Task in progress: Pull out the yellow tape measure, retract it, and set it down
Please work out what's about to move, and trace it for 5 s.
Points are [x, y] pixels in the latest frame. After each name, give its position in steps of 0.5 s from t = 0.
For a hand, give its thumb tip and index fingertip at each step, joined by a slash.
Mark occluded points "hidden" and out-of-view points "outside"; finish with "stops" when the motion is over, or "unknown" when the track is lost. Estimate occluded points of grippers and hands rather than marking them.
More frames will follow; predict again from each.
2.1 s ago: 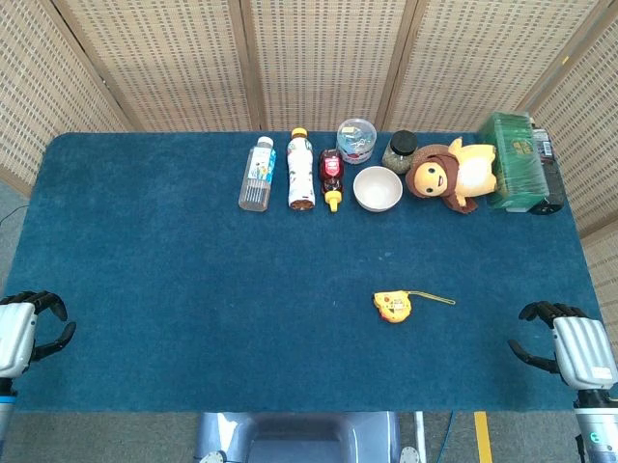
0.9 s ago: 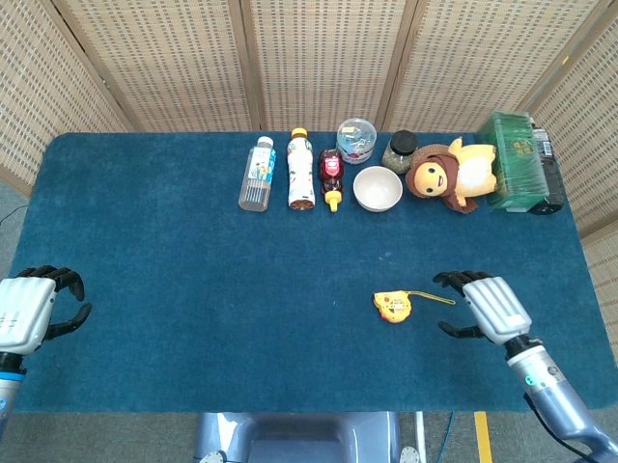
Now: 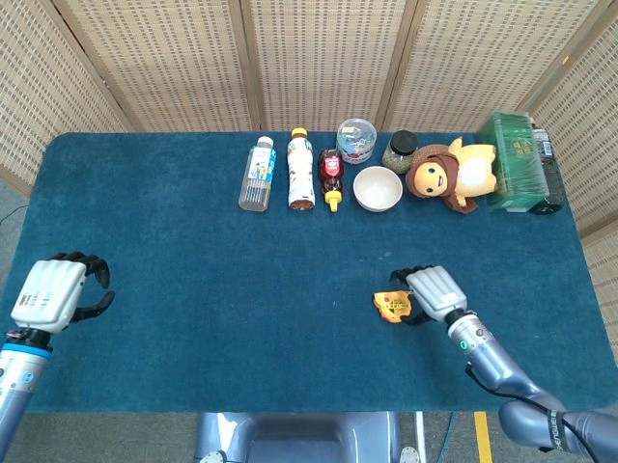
yellow tape measure: [393, 306] [393, 306] [393, 306] [393, 306] [392, 306] [391, 305] [387, 305] [378, 307] [373, 310] stops
left robot hand: [112, 292]/[106, 287] [113, 293]/[107, 287] [110, 294]/[103, 289] [107, 295]/[100, 290] [106, 296]/[99, 291] [112, 296]/[106, 291] [148, 296]/[143, 289] [217, 295]/[216, 286] [287, 295]/[281, 286] [326, 296]/[312, 288] [328, 294]/[323, 287]
right robot hand: [403, 318]/[392, 282] [399, 322]/[390, 282] [396, 324]/[387, 284] [397, 323]/[390, 286] [394, 324]/[389, 287] [392, 324]/[388, 287] [388, 325]/[383, 287] [380, 329]/[374, 288] [375, 332]/[368, 291] stops

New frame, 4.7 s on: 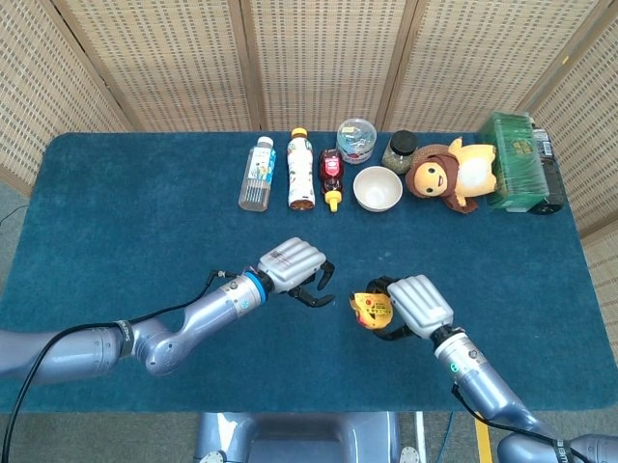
left robot hand: [333, 296]/[320, 288] [324, 292]/[325, 286] [332, 300]/[333, 287] [334, 300]/[338, 287] [343, 301]/[344, 289] [344, 298]/[345, 292] [342, 300]/[344, 291] [342, 302]/[344, 290] [344, 304]/[347, 291] [344, 303]/[345, 292] [342, 301]/[342, 293]

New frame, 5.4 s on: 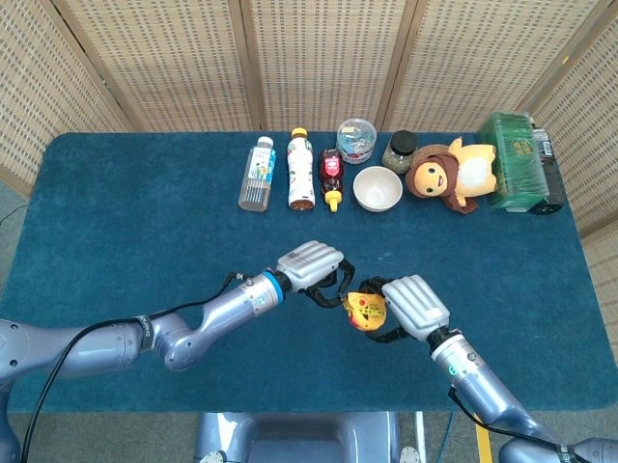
yellow tape measure: [366, 311] [369, 310] [378, 309] [393, 309] [408, 310] [420, 311] [423, 311] [418, 312] [403, 311] [387, 310] [388, 306]
left robot hand: [342, 299]/[341, 293] [338, 298]/[338, 292] [324, 295]/[324, 288] [295, 289]/[294, 283] [253, 282]/[251, 276] [205, 276]/[201, 270] [188, 275]/[183, 270] [208, 280]/[204, 275] [250, 288]/[246, 282] [290, 292]/[287, 286] [305, 286]/[301, 277]
right robot hand: [367, 333]/[361, 290] [369, 333]/[364, 290] [378, 332]/[372, 289] [394, 332]/[388, 288] [408, 332]/[403, 289] [419, 332]/[416, 290] [422, 333]/[418, 291] [417, 334]/[413, 291] [402, 333]/[398, 291] [386, 333]/[382, 290] [387, 328]/[382, 286]

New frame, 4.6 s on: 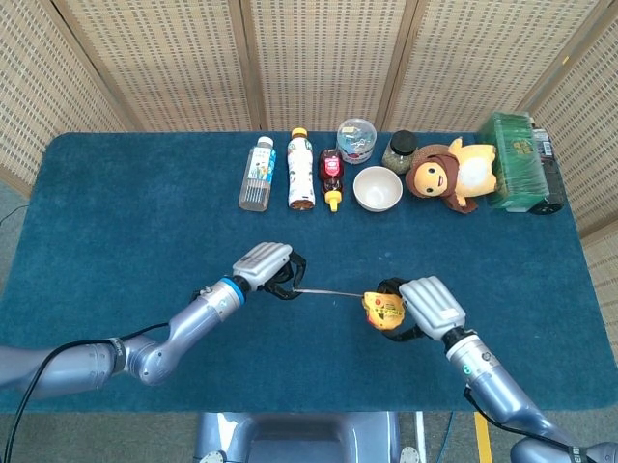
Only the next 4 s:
yellow tape measure: [384, 310] [388, 305] [400, 303] [412, 306] stops
left robot hand: [298, 292]/[295, 287] [306, 284]/[303, 274] [276, 271]/[269, 261] [222, 263]/[215, 253] [180, 261]/[172, 253] [139, 264]/[133, 255] [84, 294]/[76, 290] [71, 317]/[62, 317] [70, 330]/[60, 331]
right robot hand: [383, 333]/[379, 289] [388, 327]/[383, 285] [400, 324]/[395, 284] [412, 325]/[407, 287] [417, 328]/[408, 277] [428, 305]/[430, 274] [468, 304]/[480, 289] [507, 320]/[523, 310] [529, 331]/[547, 323]

